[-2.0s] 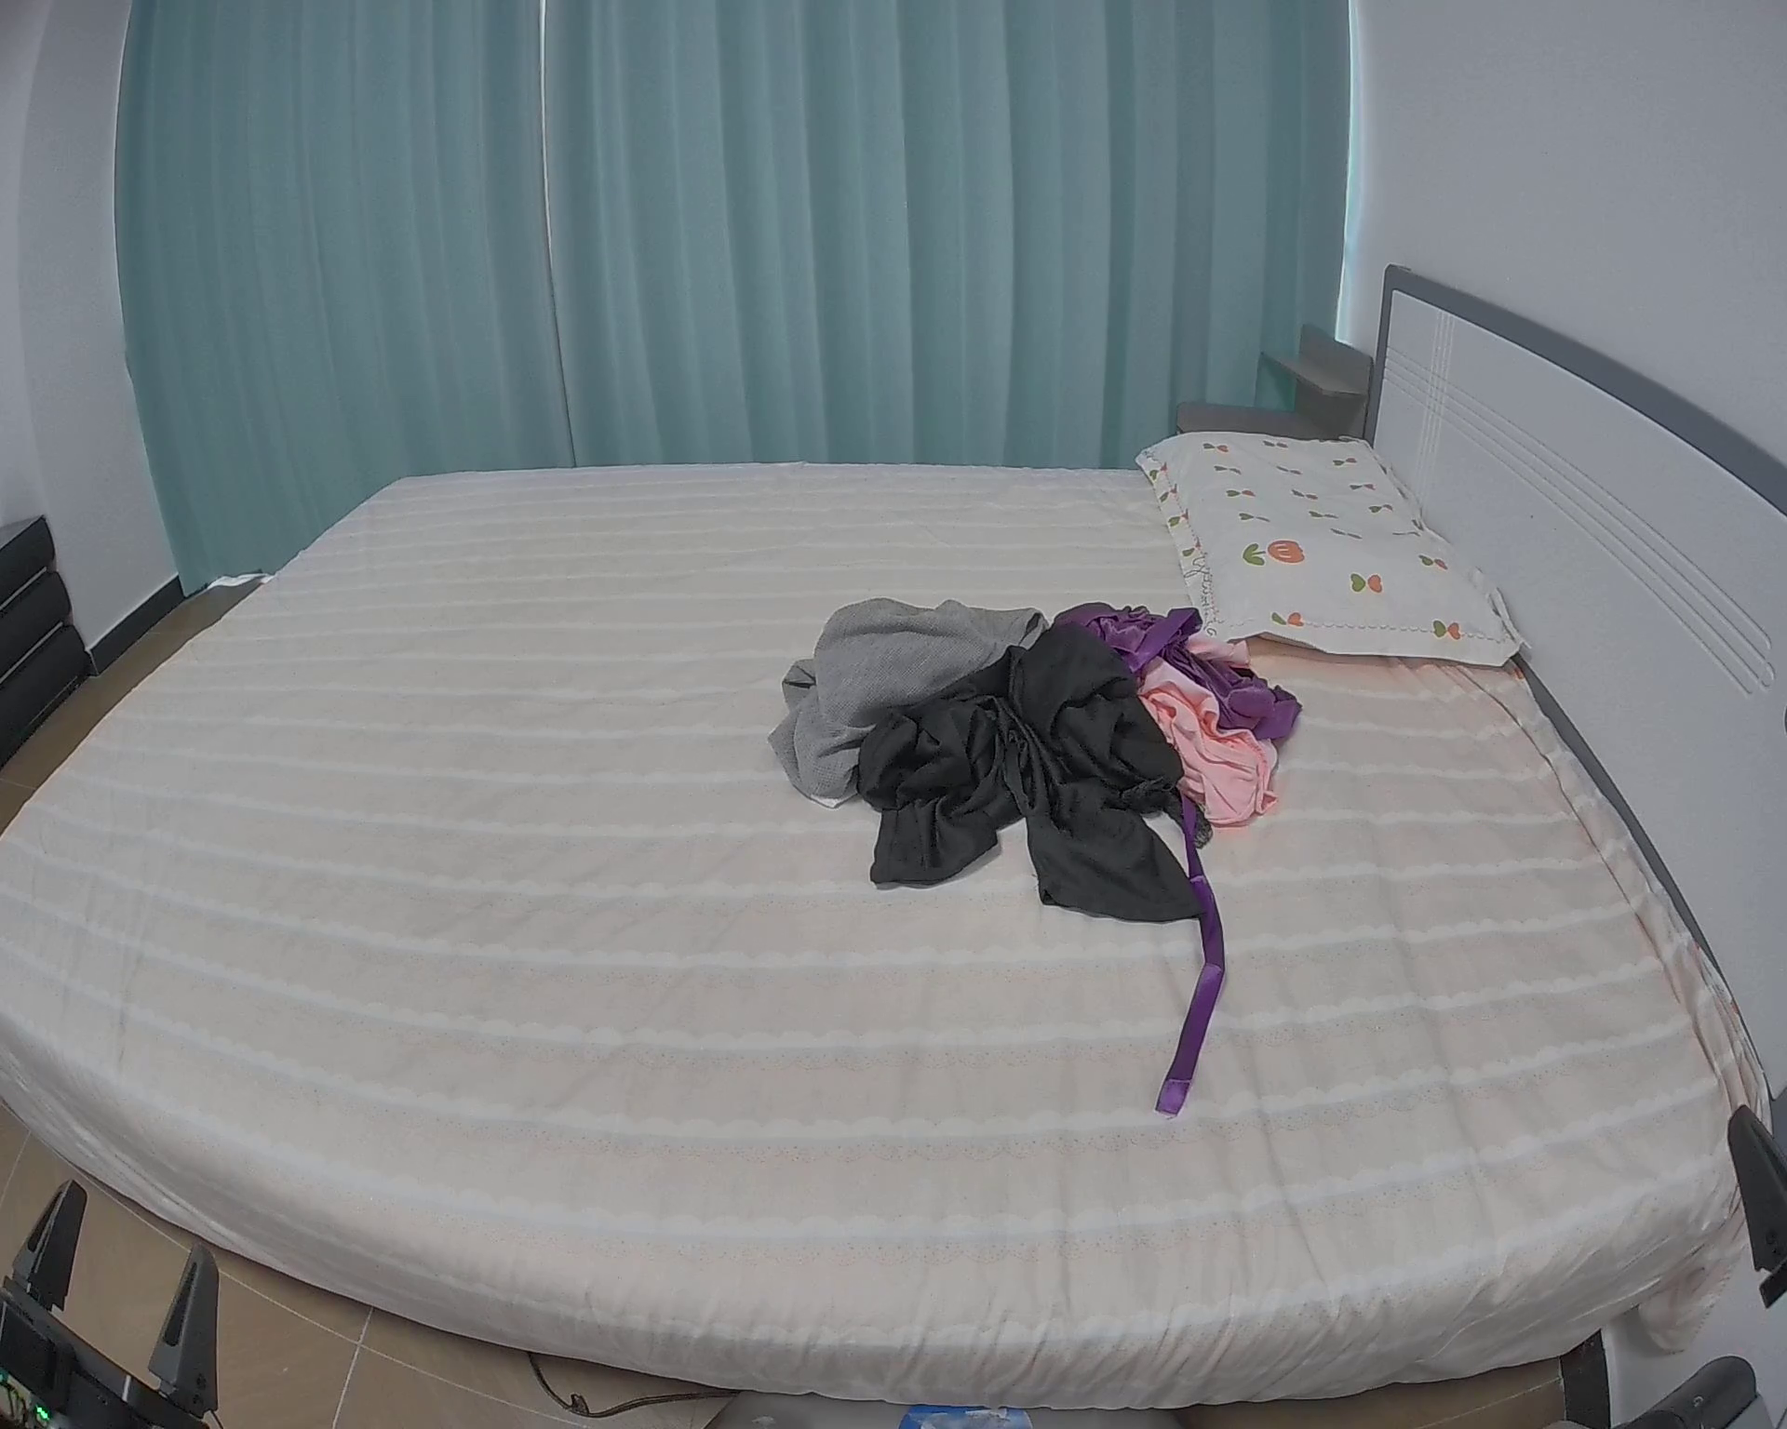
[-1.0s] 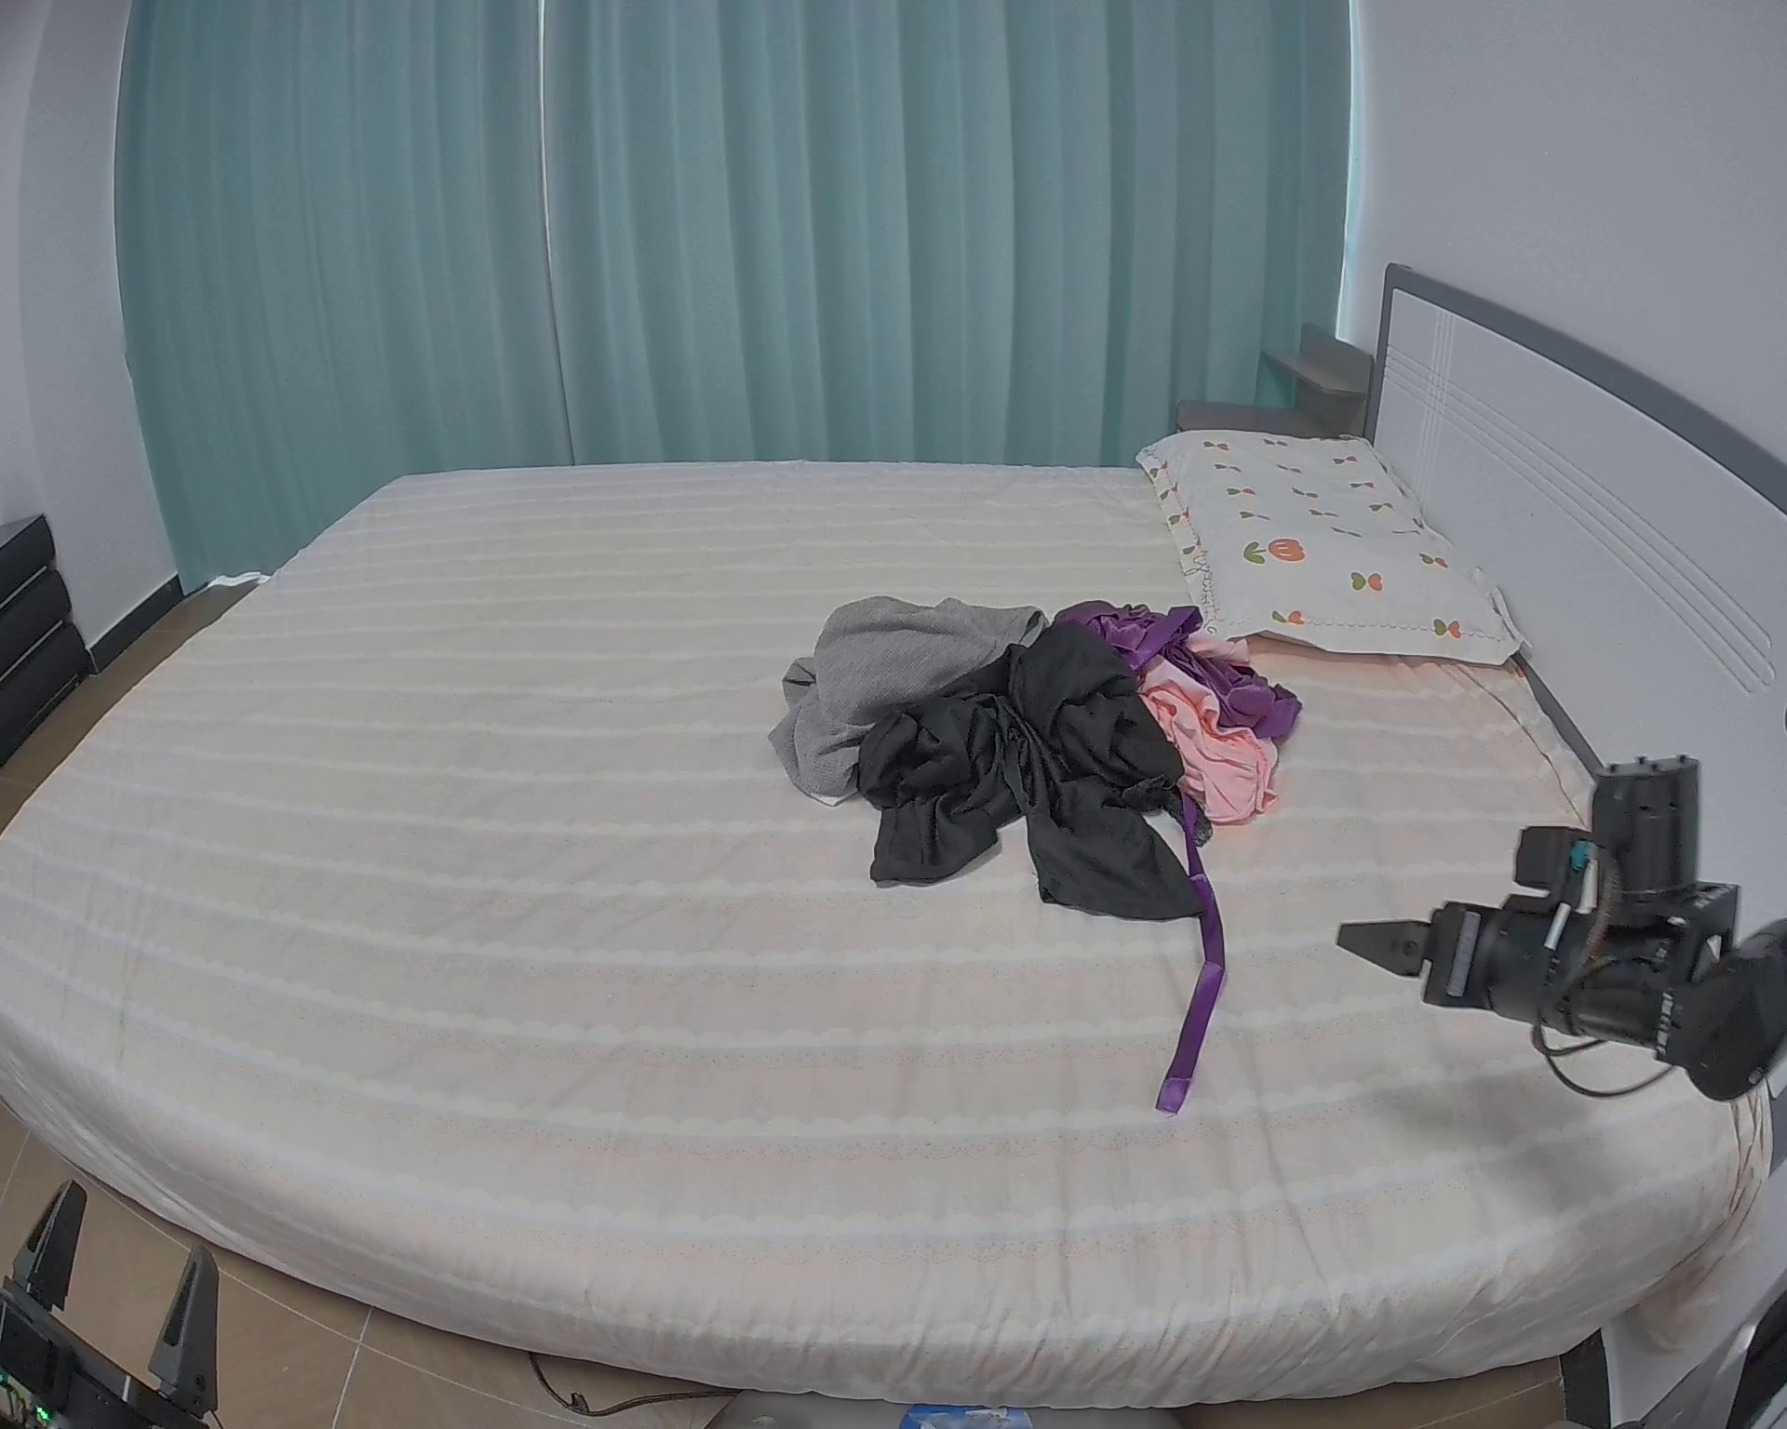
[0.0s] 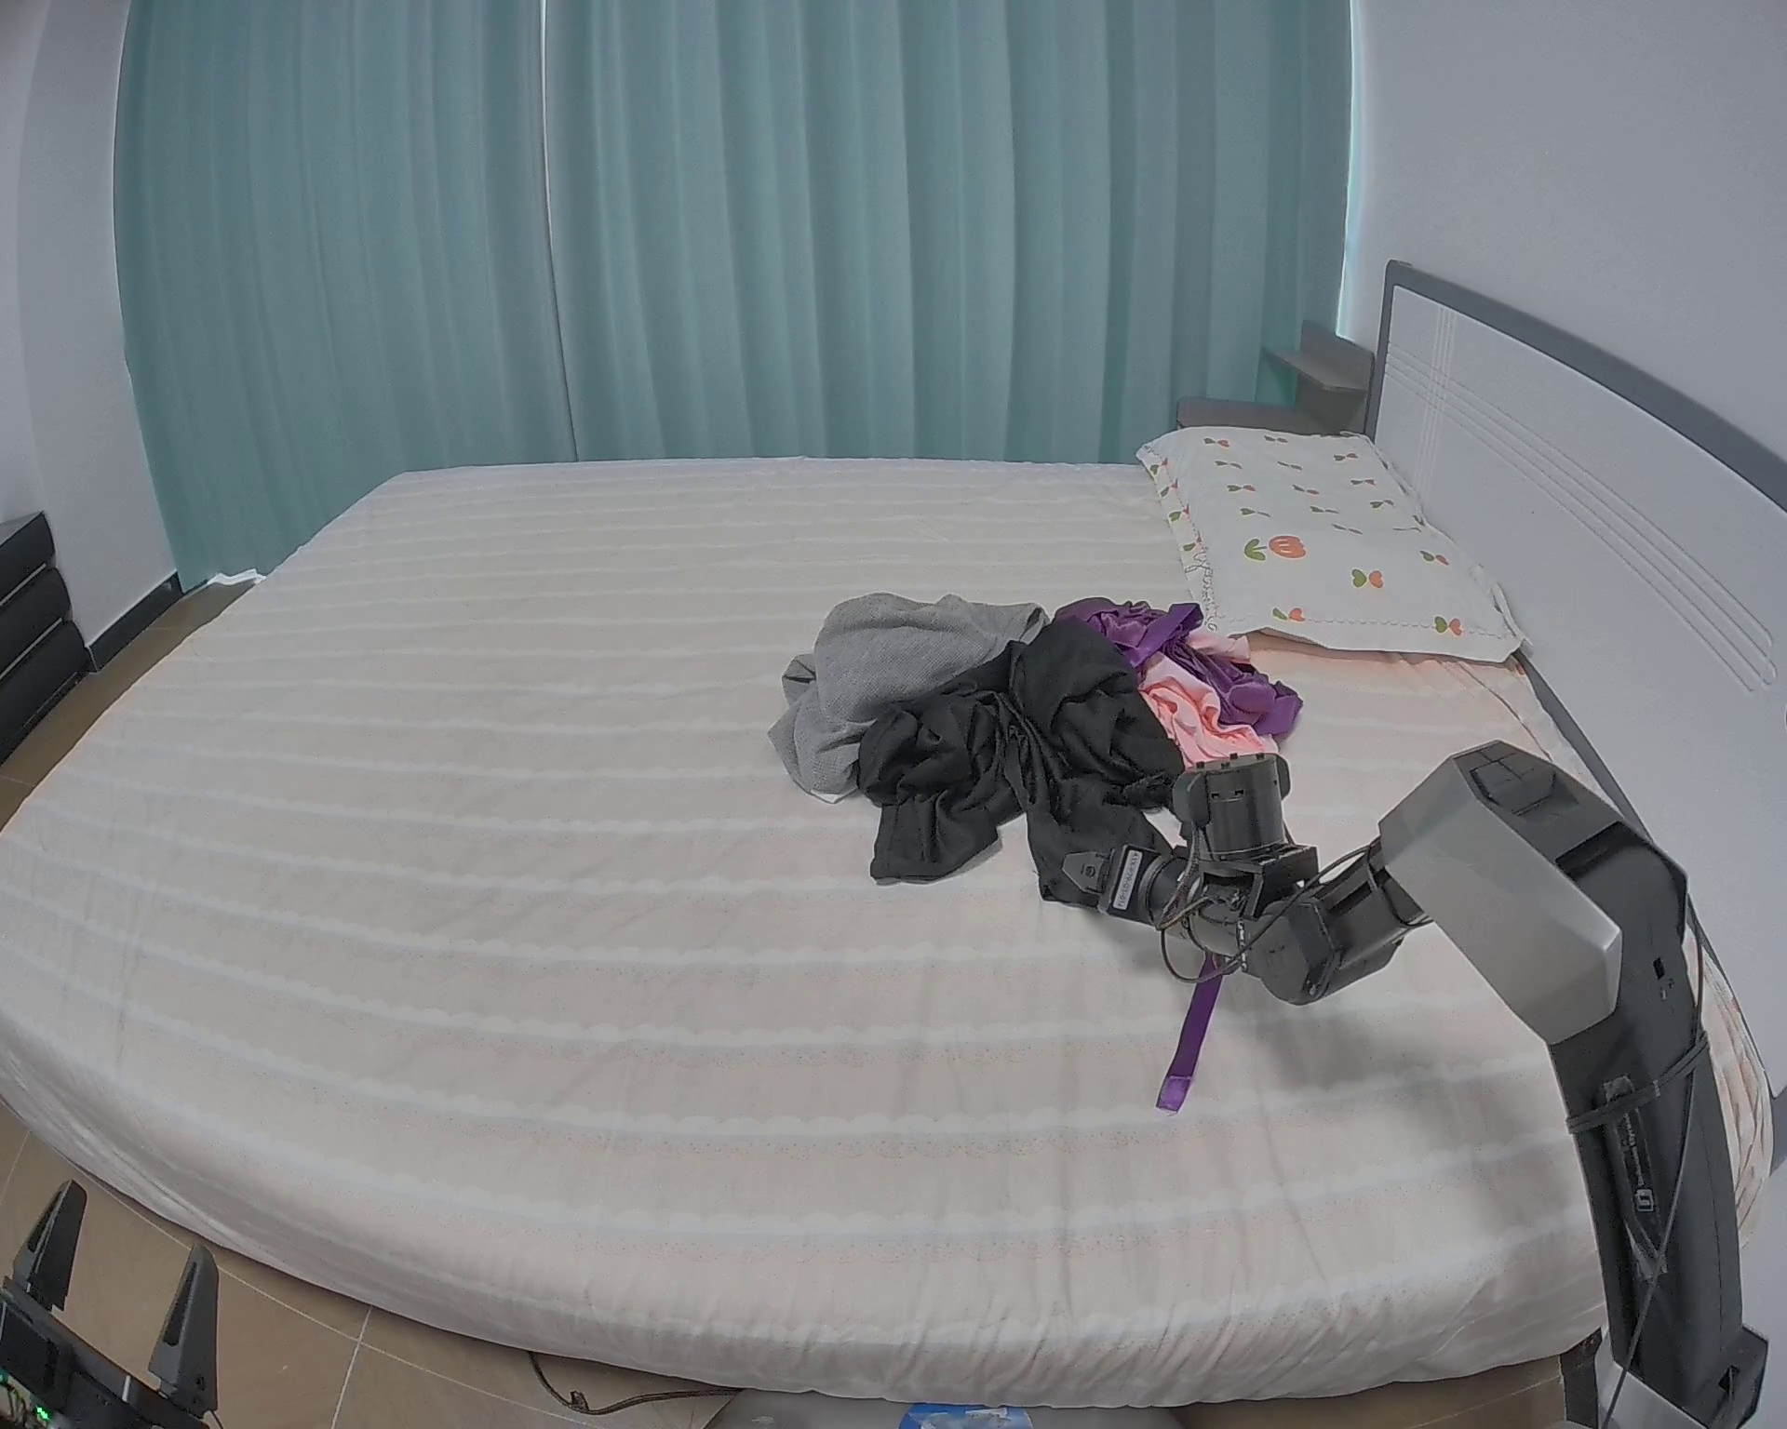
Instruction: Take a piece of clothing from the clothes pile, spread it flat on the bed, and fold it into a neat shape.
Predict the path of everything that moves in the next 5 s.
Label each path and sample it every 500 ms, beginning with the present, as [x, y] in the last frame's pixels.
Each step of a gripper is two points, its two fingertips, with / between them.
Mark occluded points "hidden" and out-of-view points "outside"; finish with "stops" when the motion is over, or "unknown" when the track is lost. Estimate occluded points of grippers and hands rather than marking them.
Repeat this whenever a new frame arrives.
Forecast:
black T-shirt: [1033, 768] [1032, 765] [1031, 763] [1028, 771] [1045, 794] [1108, 814] [1108, 826] [1095, 830] [1108, 787] [1116, 765] [1117, 760]
robot's left gripper: [83, 1189]/[205, 1252] [83, 1189]/[205, 1252] [83, 1189]/[205, 1252] [83, 1189]/[205, 1252] [83, 1189]/[206, 1253] [86, 1189]/[210, 1256] [64, 1139]/[170, 1205] [252, 1136]/[376, 1199] [528, 1115]/[663, 1144] [774, 1065]/[925, 1075] [911, 996]/[1050, 990]
robot's right gripper: [1076, 869]/[1175, 896] [1077, 865]/[1175, 891] [1121, 880]/[1127, 882] [1119, 896]/[1124, 898] [1107, 766]/[1114, 768] [1241, 536]/[1246, 541] [1242, 535]/[1247, 540] [1203, 557]/[1208, 562] [1219, 455]/[1224, 461] [1229, 420]/[1234, 426] [1231, 411]/[1236, 417]

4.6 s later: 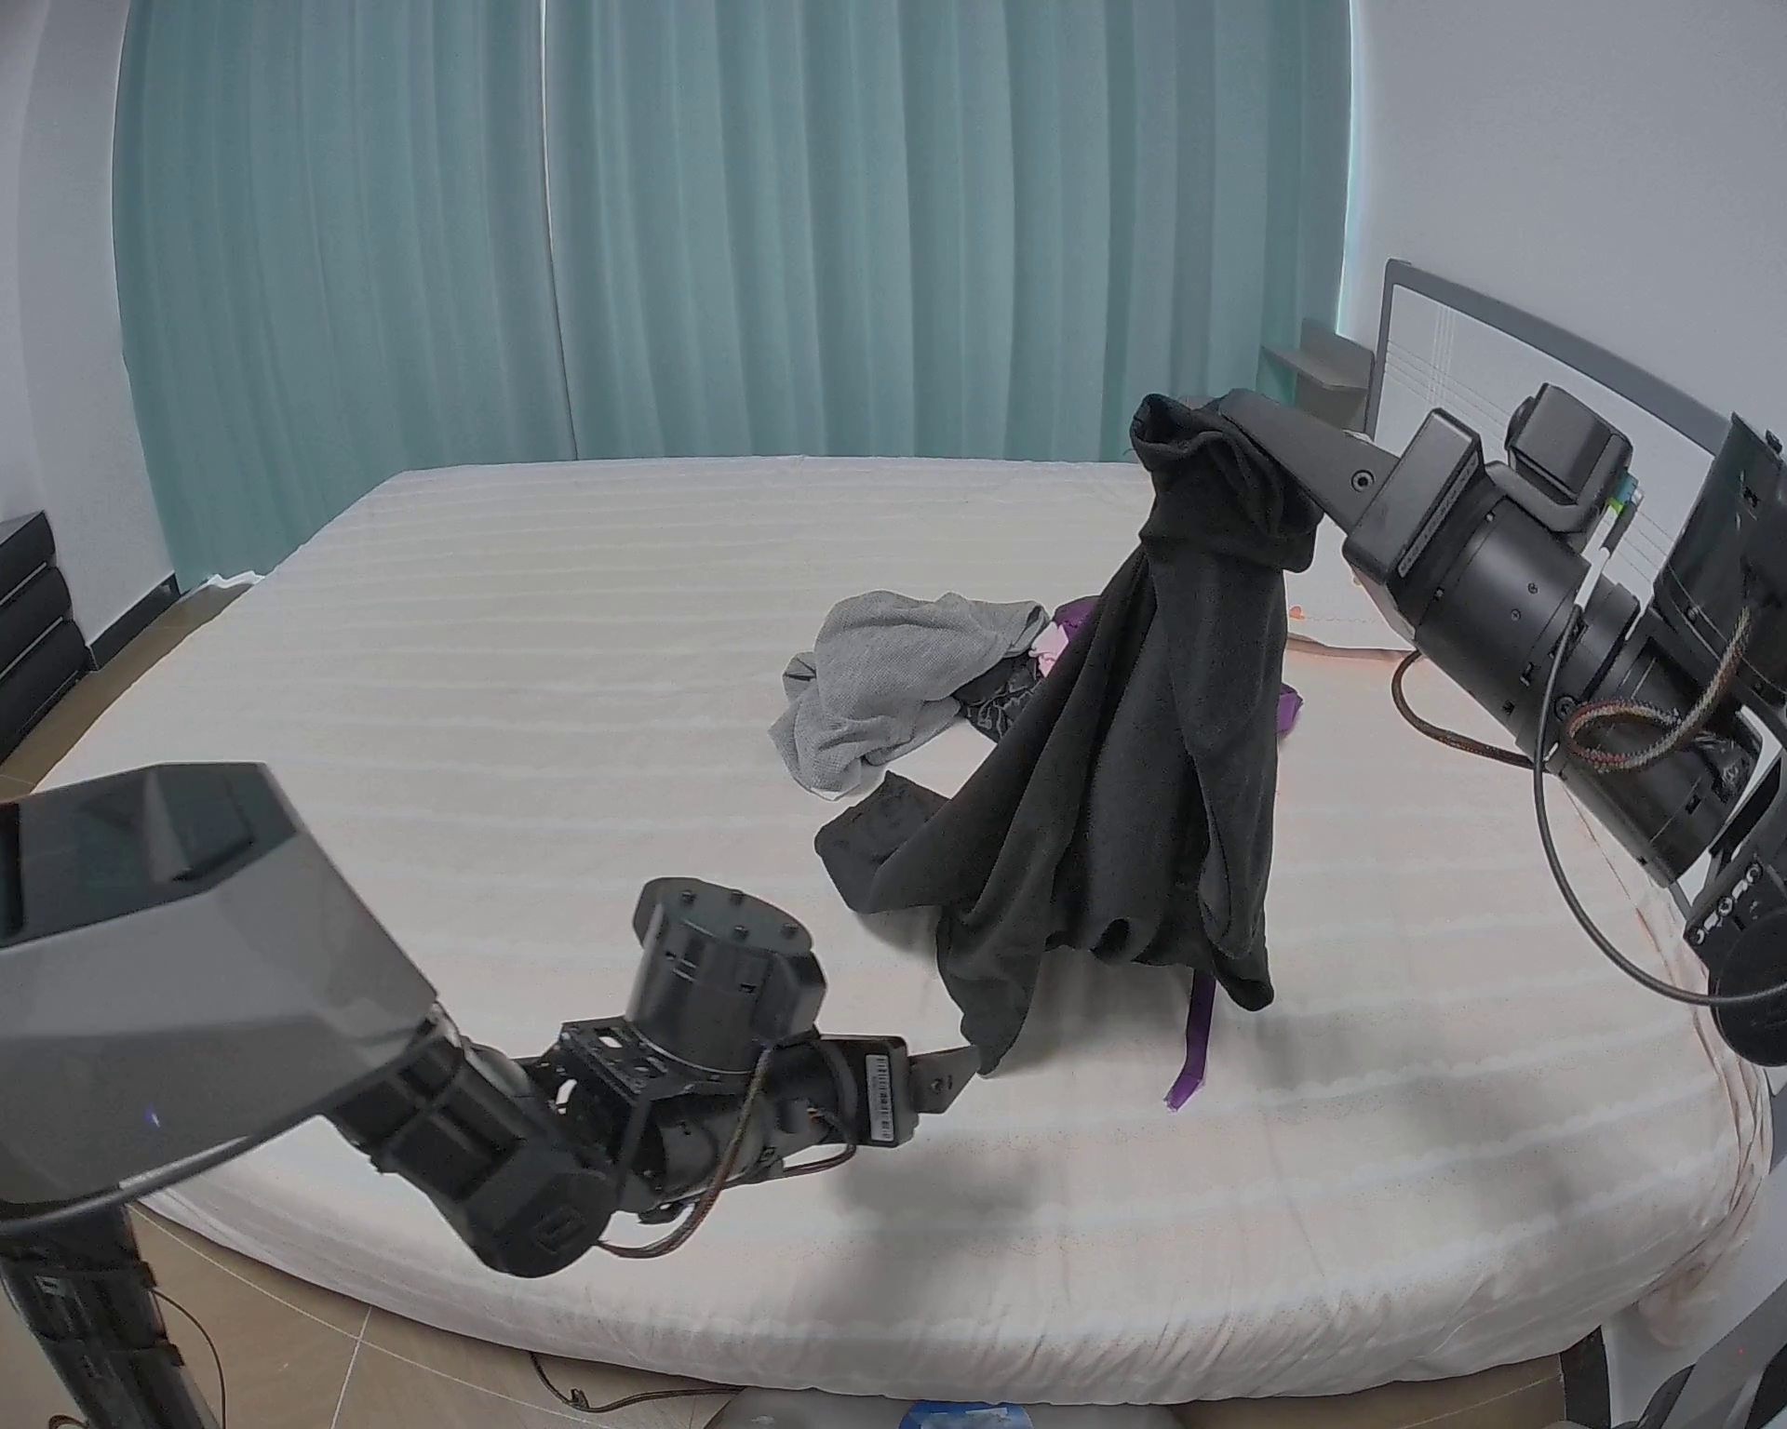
black T-shirt: [1117, 762] [1117, 760] [1117, 759] [1124, 793] [1098, 850] [1064, 900] [1016, 960] [983, 960] [977, 949] [1016, 938] [1039, 952]
robot's left gripper: [811, 1054]/[961, 1059] [911, 989]/[1046, 980] [932, 1007]/[1055, 994] [882, 970]/[890, 969] [759, 858]/[767, 854] [682, 711]/[690, 705] [736, 956]/[745, 952] [720, 1033]/[729, 1030] [706, 988]/[715, 984] [680, 954]/[688, 949] [669, 932]/[677, 927]
robot's right gripper: [1231, 415]/[1236, 421] [1230, 410]/[1235, 416] [1225, 405]/[1229, 412] [1261, 429]/[1265, 435] [1241, 574]/[1245, 580] [1295, 531]/[1299, 537] [1222, 801]/[1225, 807] [1182, 876]/[1186, 882] [1185, 878]/[1190, 883] [1215, 852]/[1221, 856] [1229, 821]/[1234, 824]

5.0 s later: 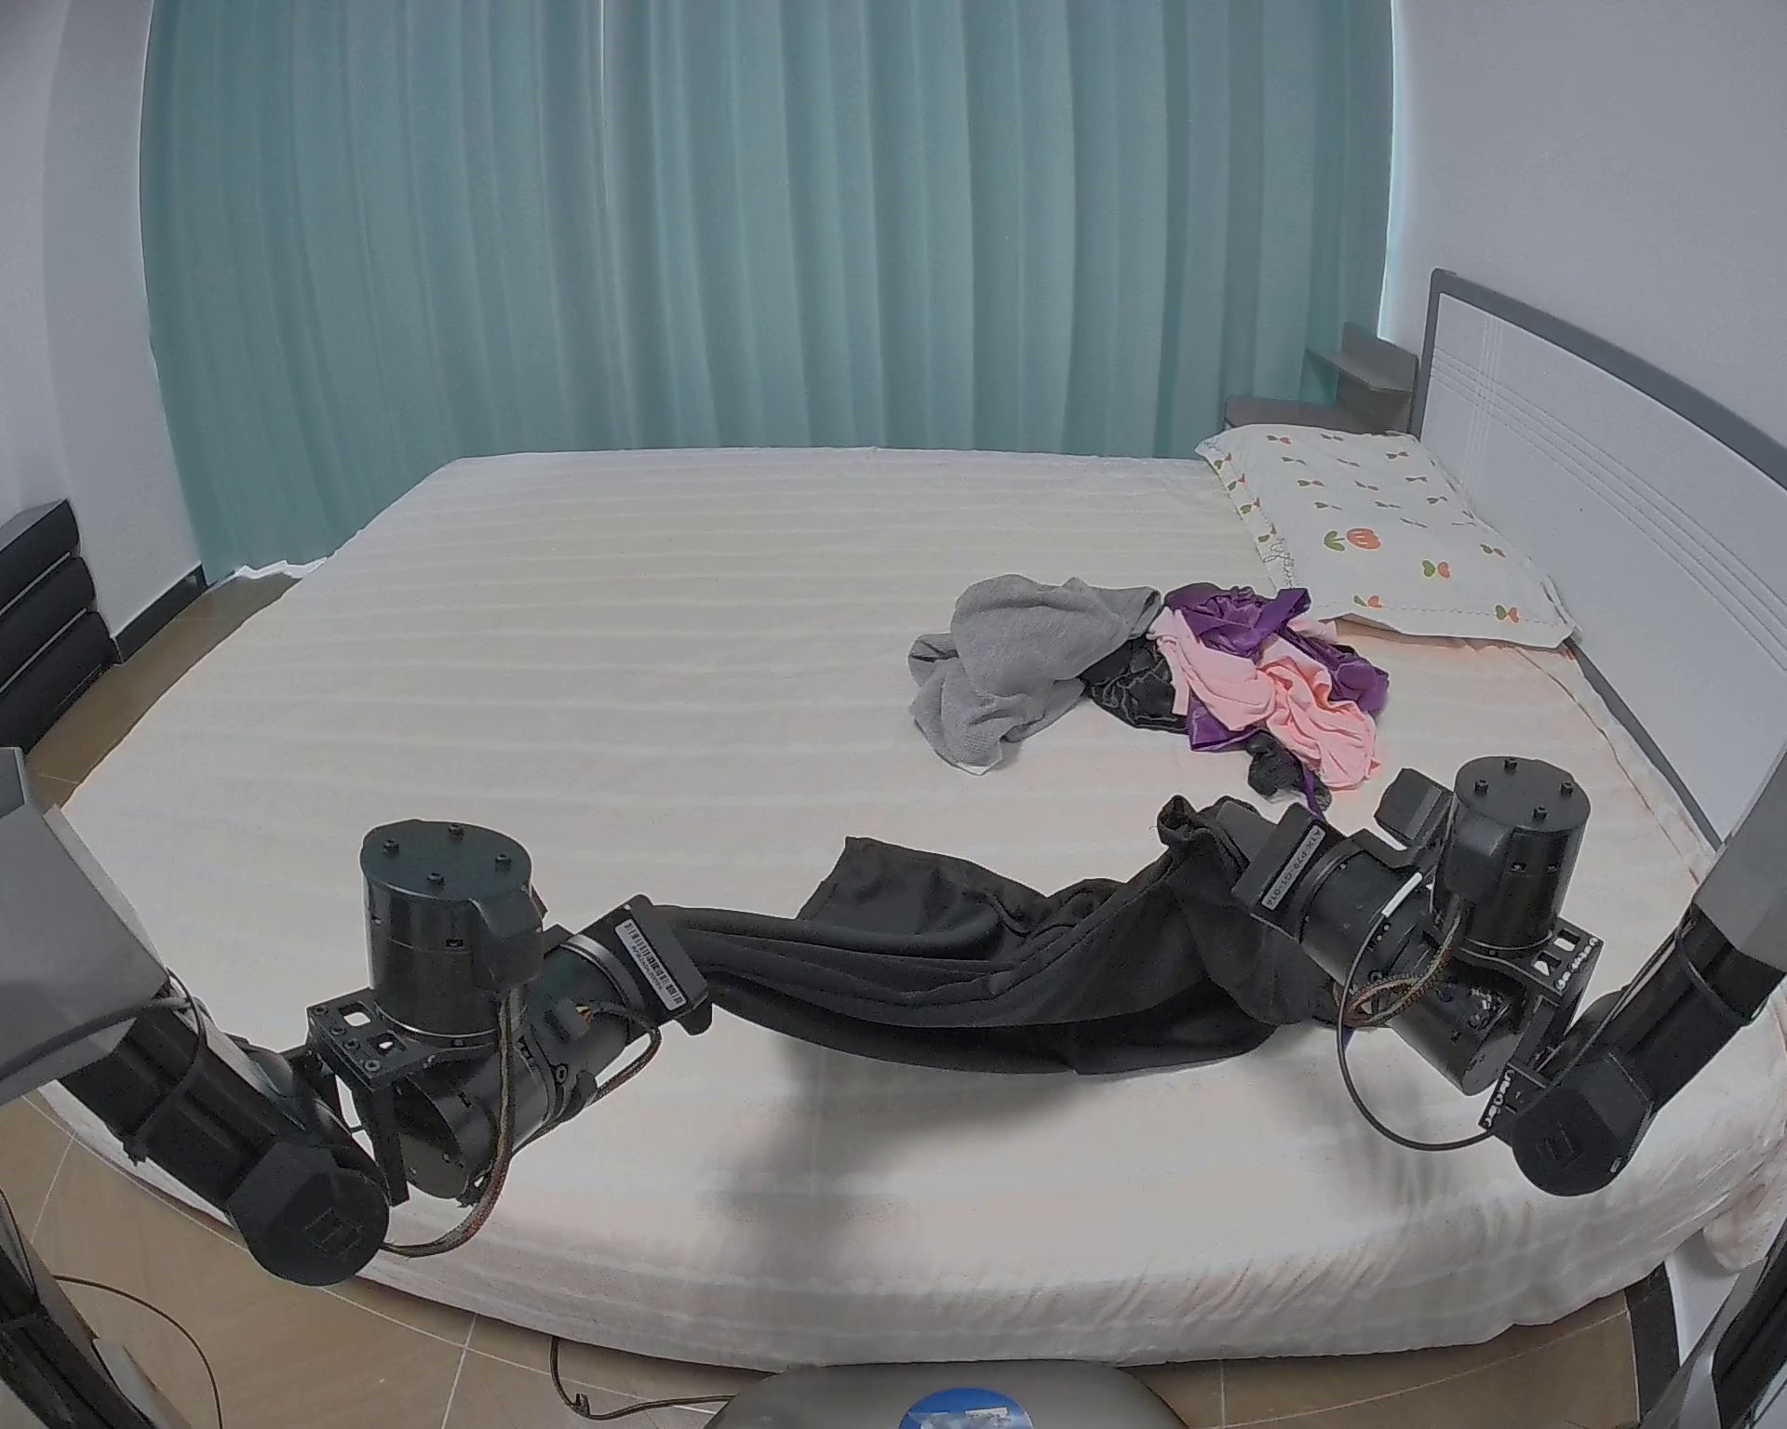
black T-shirt: [1039, 952] [1050, 957] [1060, 969] [1070, 980] [1075, 991] [1115, 965] [1084, 844] [1028, 804] [998, 891] [977, 999] [977, 1035]
robot's left gripper: [669, 932]/[677, 927] [668, 932]/[676, 927] [675, 938]/[684, 933] [678, 947]/[687, 942] [660, 980]/[669, 975] [625, 992]/[634, 988] [539, 859]/[548, 854] [553, 624]/[563, 616] [642, 662]/[650, 656] [709, 768]/[718, 763] [656, 903]/[757, 842]
robot's right gripper: [1229, 821]/[1234, 824] [1230, 820]/[1236, 824] [1227, 821]/[1233, 825] [1228, 817]/[1234, 820] [1286, 842]/[1291, 846] [1402, 801]/[1406, 805] [1557, 503]/[1559, 511] [1474, 353]/[1479, 361] [1326, 474]/[1332, 480] [1266, 676]/[1271, 680] [1186, 804]/[1273, 856]

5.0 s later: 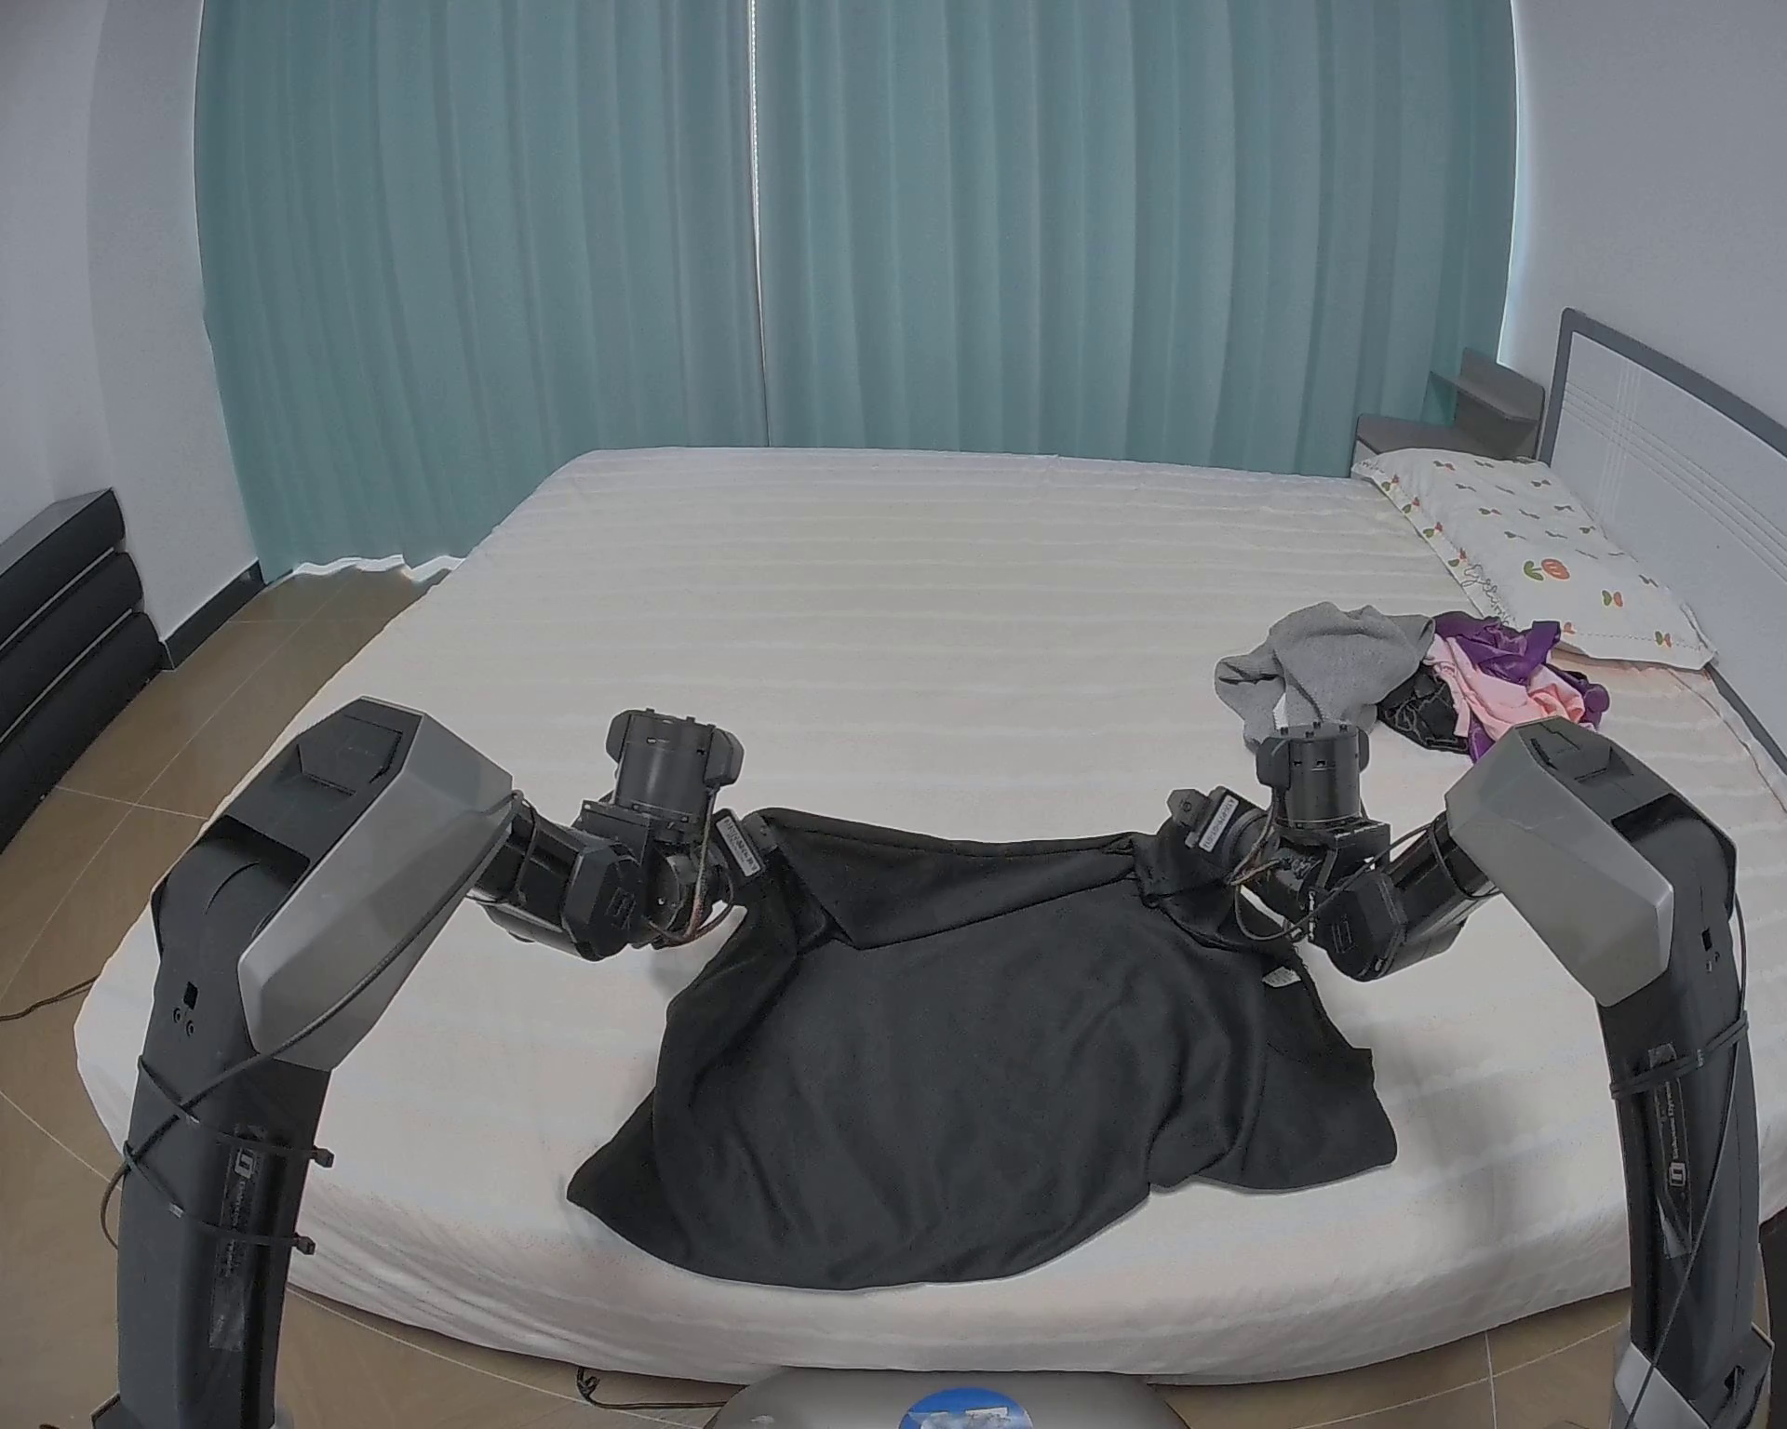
black T-shirt: [977, 1035] [977, 1044] [977, 1044] [977, 1044] [977, 1044] [977, 1044] [977, 1044] [977, 1044] [957, 1042] [914, 1046] [893, 1039]
robot's left gripper: [656, 903]/[757, 842] [618, 946]/[702, 862] [590, 983]/[663, 877] [601, 1010]/[662, 890] [597, 1025]/[654, 906] [610, 1057]/[666, 940] [615, 1066]/[669, 949] [607, 1123]/[658, 1002] [605, 1158]/[653, 1032] [596, 1156]/[645, 1032] [544, 1188]/[598, 1072]
robot's right gripper: [1186, 804]/[1273, 856] [1225, 806]/[1308, 864] [1171, 833]/[1259, 890] [1147, 854]/[1217, 897] [1200, 762]/[1205, 765] [1173, 772]/[1248, 817] [1231, 831]/[1310, 890] [1308, 901]/[1366, 987] [1355, 937]/[1393, 1033] [1342, 962]/[1382, 1055] [1316, 995]/[1360, 1084]

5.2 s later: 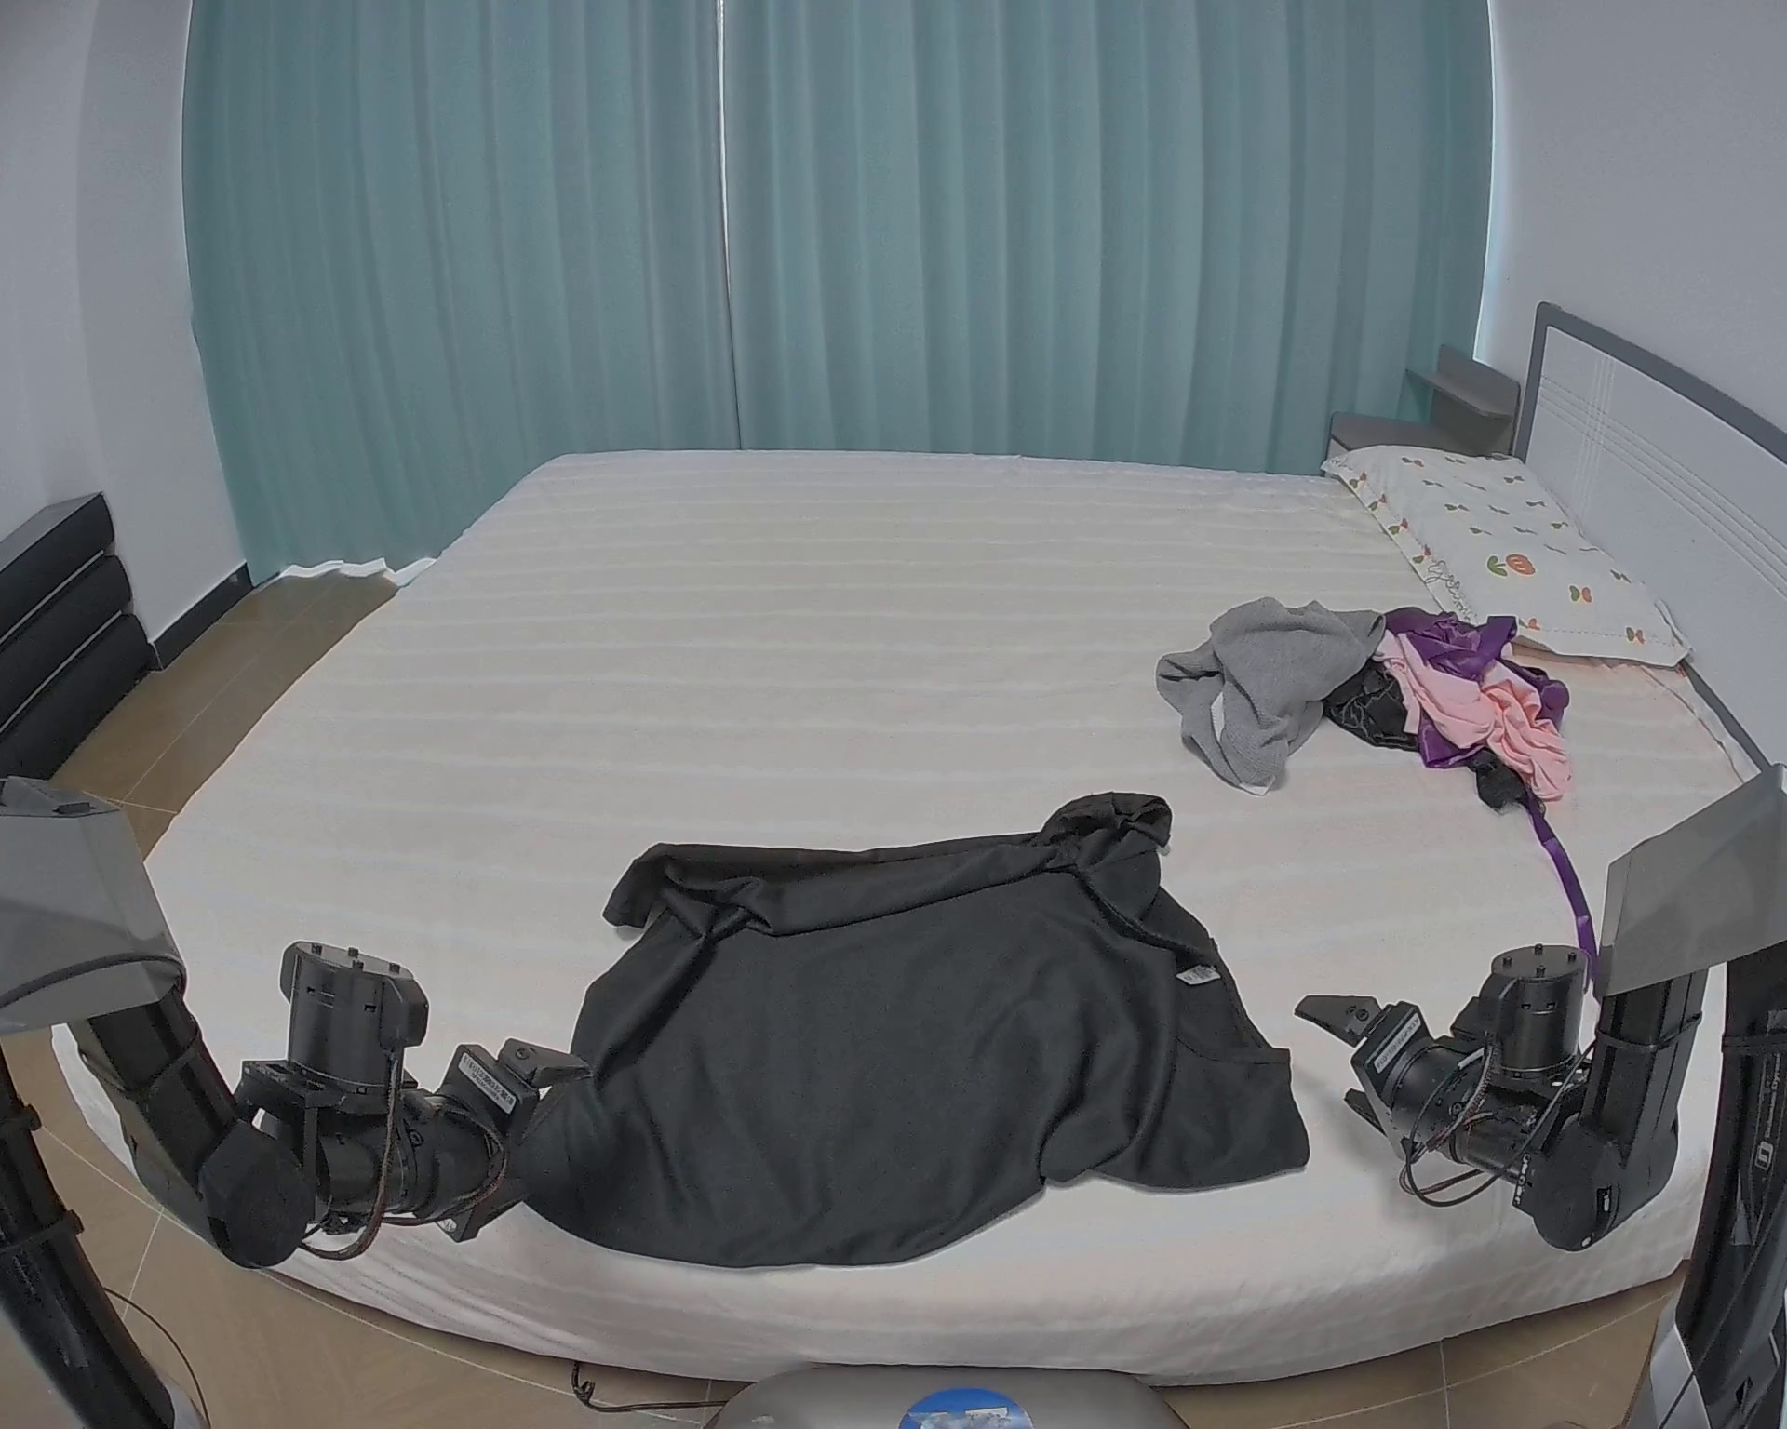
black T-shirt: [893, 1033] [901, 1000] [902, 994] [902, 994] [895, 987] [889, 968] stops
robot's left gripper: [529, 1189]/[585, 1075] [504, 1171]/[573, 1073] [517, 1145]/[549, 1104] [512, 1122]/[516, 1117] [503, 1090]/[506, 1084] [494, 1074]/[497, 1068] [501, 1084]/[504, 1078] stops
robot's right gripper: [1305, 1011]/[1352, 1098] [1298, 1017]/[1346, 1101] [1286, 1028]/[1337, 1109] [1234, 1051]/[1299, 1114] [1244, 991]/[1247, 994] [1222, 798]/[1226, 802] [1168, 819]/[1229, 880] [1216, 908]/[1287, 976] [1154, 967]/[1228, 1026] [1156, 975]/[1208, 1011] [1198, 1001]/[1202, 1004]

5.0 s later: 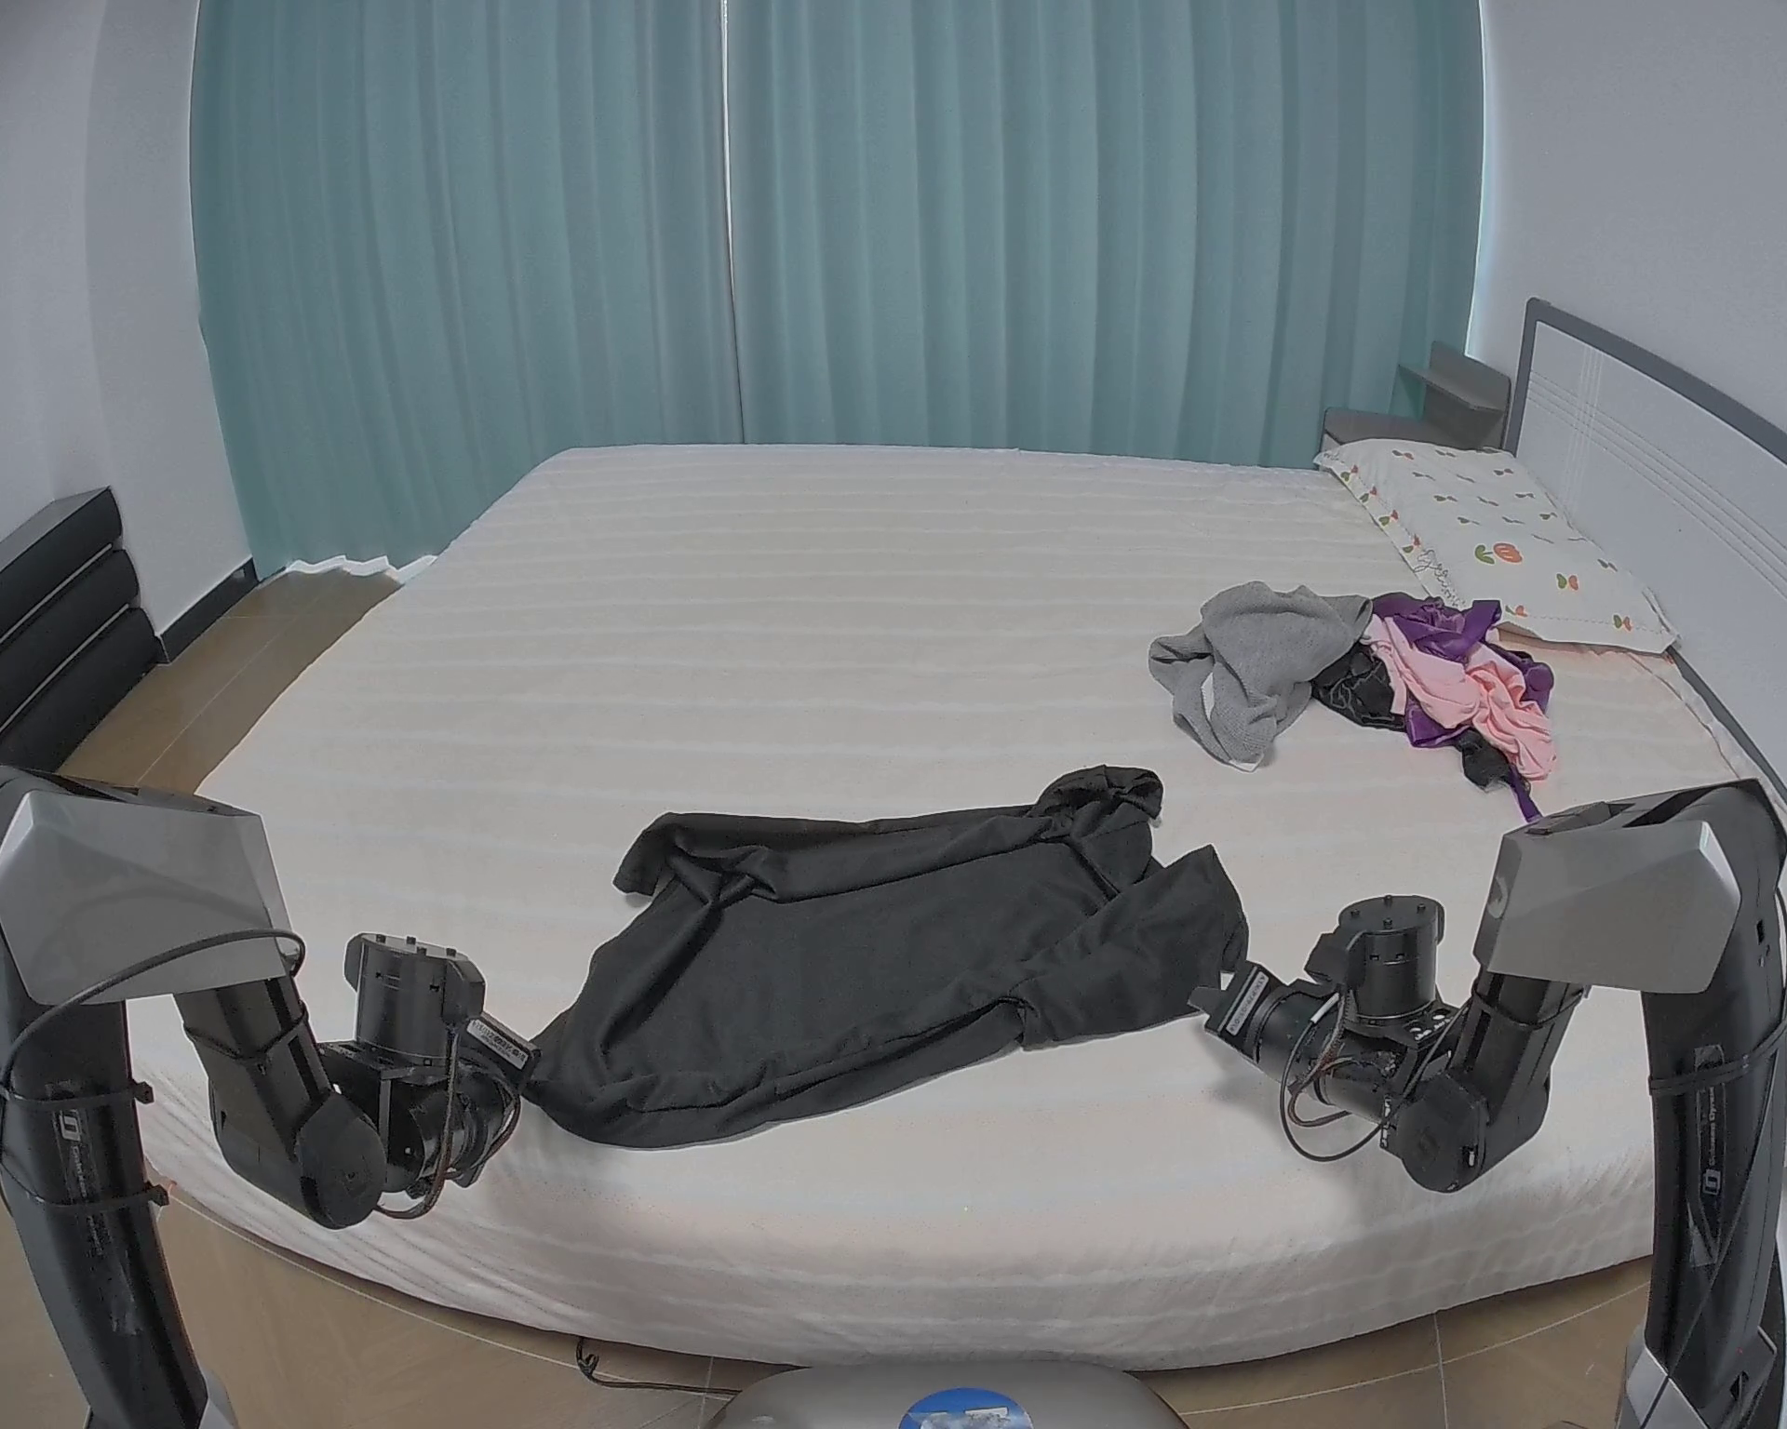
black T-shirt: [888, 955] [888, 955] [888, 955] [910, 968] [938, 984] [955, 1005] [953, 1029] [950, 1041] stops
robot's left gripper: [514, 1083]/[517, 1077] [509, 1077]/[512, 1072] [510, 1073]/[513, 1067] [501, 1063]/[504, 1057] [470, 1041]/[474, 1035] [486, 1146]/[492, 1141] [506, 1199]/[525, 1186] [491, 1233]/[589, 1158] [520, 1230]/[607, 1141] [511, 1219]/[594, 1129] [504, 1215]/[585, 1125]
robot's right gripper: [1198, 1001]/[1202, 1004] [1169, 963]/[1245, 1010] [1194, 983]/[1199, 986] [1267, 989]/[1270, 993] [1372, 1001]/[1375, 1005] [1412, 1086]/[1416, 1089] [1392, 1153]/[1420, 1164] [1323, 1101]/[1402, 1131] [1308, 1103]/[1358, 1125] [1361, 1150]/[1365, 1152] [1387, 1192]/[1391, 1194]

